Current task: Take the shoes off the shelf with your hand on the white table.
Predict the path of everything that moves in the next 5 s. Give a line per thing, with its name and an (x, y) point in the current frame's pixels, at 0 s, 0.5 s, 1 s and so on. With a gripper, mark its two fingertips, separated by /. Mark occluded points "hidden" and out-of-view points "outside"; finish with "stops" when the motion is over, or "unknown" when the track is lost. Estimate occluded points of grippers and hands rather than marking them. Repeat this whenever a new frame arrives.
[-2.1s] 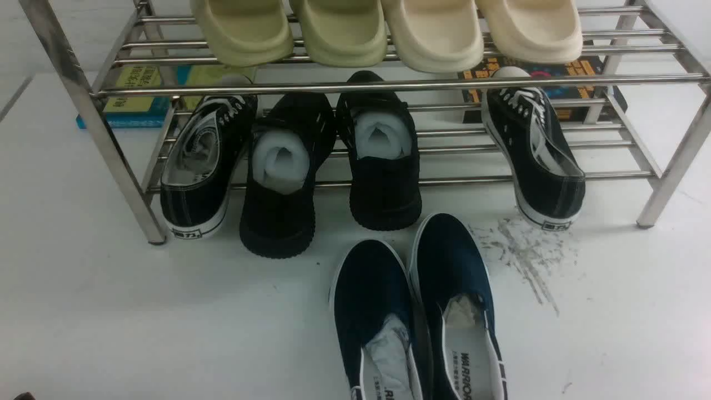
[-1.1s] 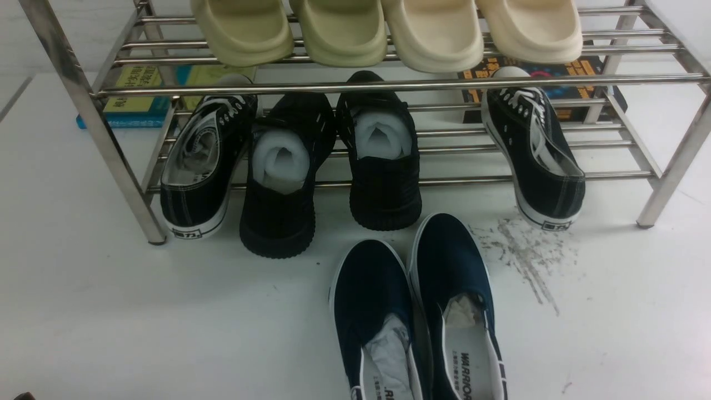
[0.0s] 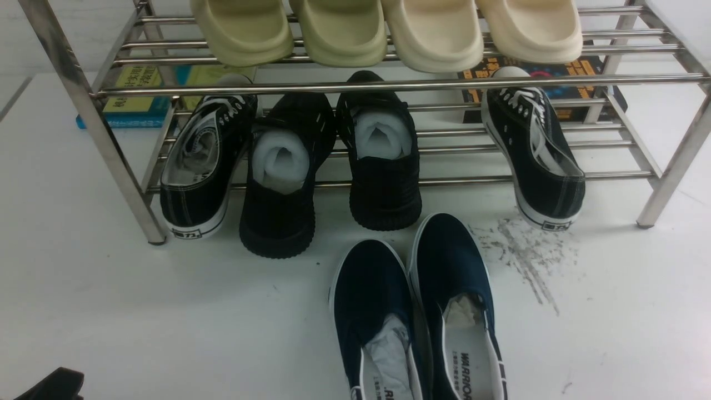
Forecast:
black knit sneaker: (284, 174) (284, 174) (284, 174) (284, 174) (284, 174) (284, 175) (284, 175) (286, 184) (264, 209) (154, 291) (129, 361)
robot's left gripper: (66, 392)/(66, 372) (34, 366)/(38, 350) outside (150, 196)/(168, 193) (231, 160)/(268, 156) (227, 156)/(261, 153) (245, 164)/(272, 161) (258, 171)/(263, 170) (230, 175)/(237, 174) (101, 307)/(109, 305) outside

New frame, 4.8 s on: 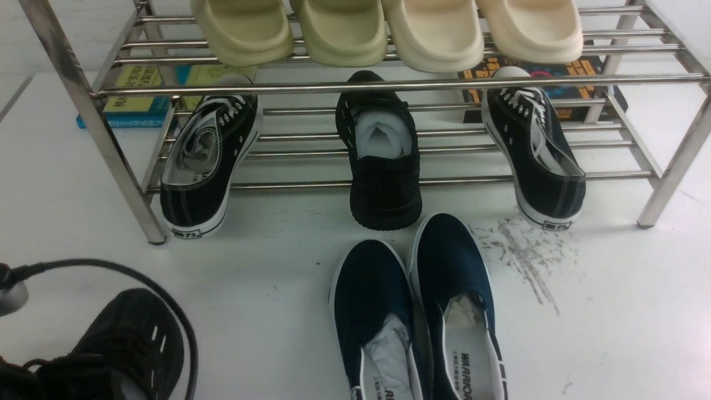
black knit sneaker: (118, 376) (146, 339) (151, 335) (157, 331) (162, 328) stops
black knit sneaker: (380, 152) (380, 152) (380, 152) (380, 152) (380, 152) (380, 152) (380, 152) (381, 154) (378, 158) (360, 165) (320, 178)
robot's left gripper: outside (97, 377)/(104, 376) (133, 371)/(140, 370) (80, 332)/(129, 322) (132, 259)/(162, 251) (260, 198)/(269, 196) (322, 166)/(367, 159) (335, 159)/(378, 149) (352, 171)/(373, 167) (352, 168)/(353, 168) (284, 173)/(286, 172)

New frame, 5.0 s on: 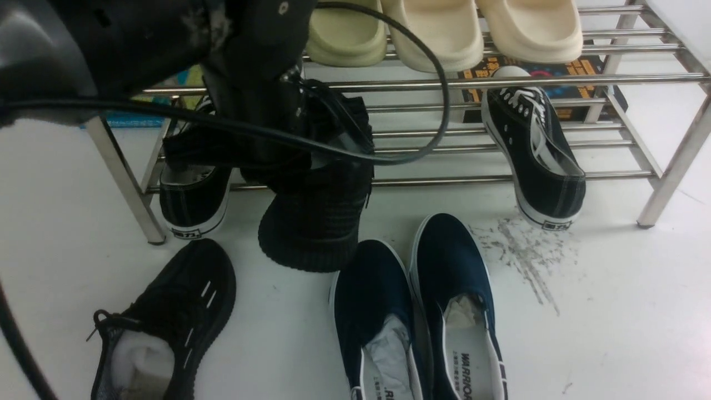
black knit sneaker: (320, 178) (292, 223) (275, 319) (265, 324) (273, 327) stops
robot's left gripper: (284, 173)/(286, 172) (249, 210)/(251, 209) (209, 369)/(211, 368) (217, 355)/(221, 354) (221, 377)/(235, 370) (227, 370)/(258, 356) (57, 355)/(58, 355) (88, 359)/(90, 359) (87, 353)/(90, 352) (117, 356)/(121, 356) (42, 399)/(47, 397)

